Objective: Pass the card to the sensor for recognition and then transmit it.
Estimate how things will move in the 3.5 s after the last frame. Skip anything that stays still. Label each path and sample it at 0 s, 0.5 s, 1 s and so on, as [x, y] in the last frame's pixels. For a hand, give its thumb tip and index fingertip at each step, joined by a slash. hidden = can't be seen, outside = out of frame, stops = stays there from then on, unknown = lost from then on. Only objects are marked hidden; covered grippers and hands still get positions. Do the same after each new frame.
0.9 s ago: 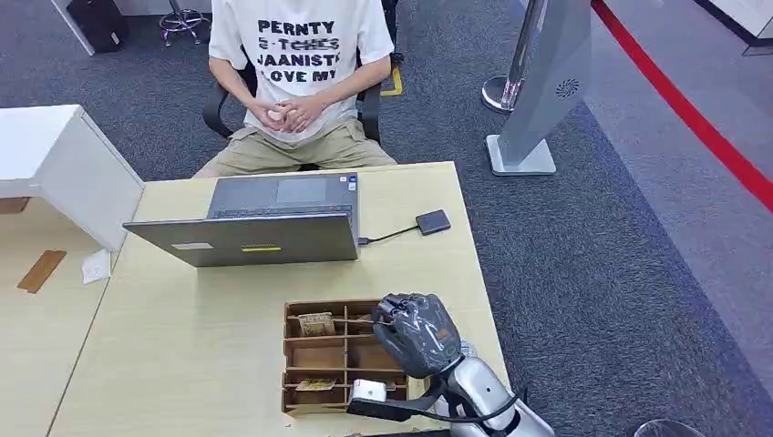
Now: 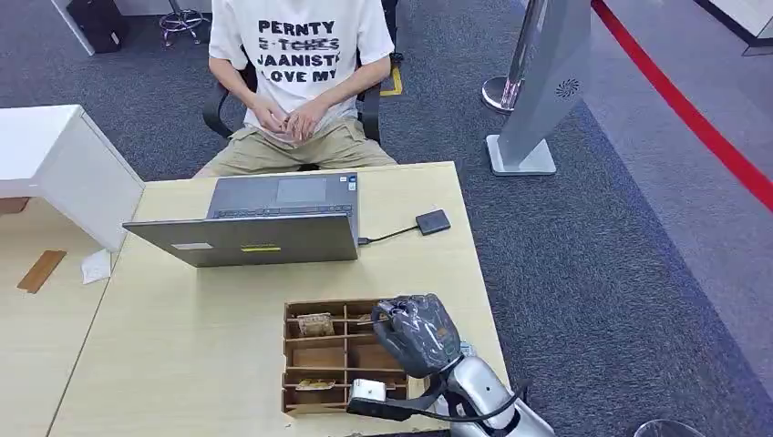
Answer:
small tan printed card: [373, 320] [380, 292] [392, 266] [402, 237] [382, 183] [346, 162] [319, 158] [301, 147]
robot hand: [377, 324]/[374, 315] [390, 303]/[389, 295] [409, 282]/[409, 274] [422, 254]/[421, 247] [402, 198]/[401, 189] [361, 171]/[360, 162] [330, 189]/[325, 157] [312, 217]/[304, 153]
human hand on the left: [286, 116]/[290, 130] [283, 114]/[284, 127] [282, 112]/[287, 126] [291, 129]/[287, 142] [285, 125]/[280, 136] [314, 133]/[313, 143] [316, 152]/[309, 163] [298, 142]/[295, 152]
human hand on the right: [289, 116]/[289, 133] [286, 111]/[284, 128] [283, 106]/[284, 124] [289, 120]/[293, 138] [293, 135]/[298, 155] [307, 141]/[307, 158] stops

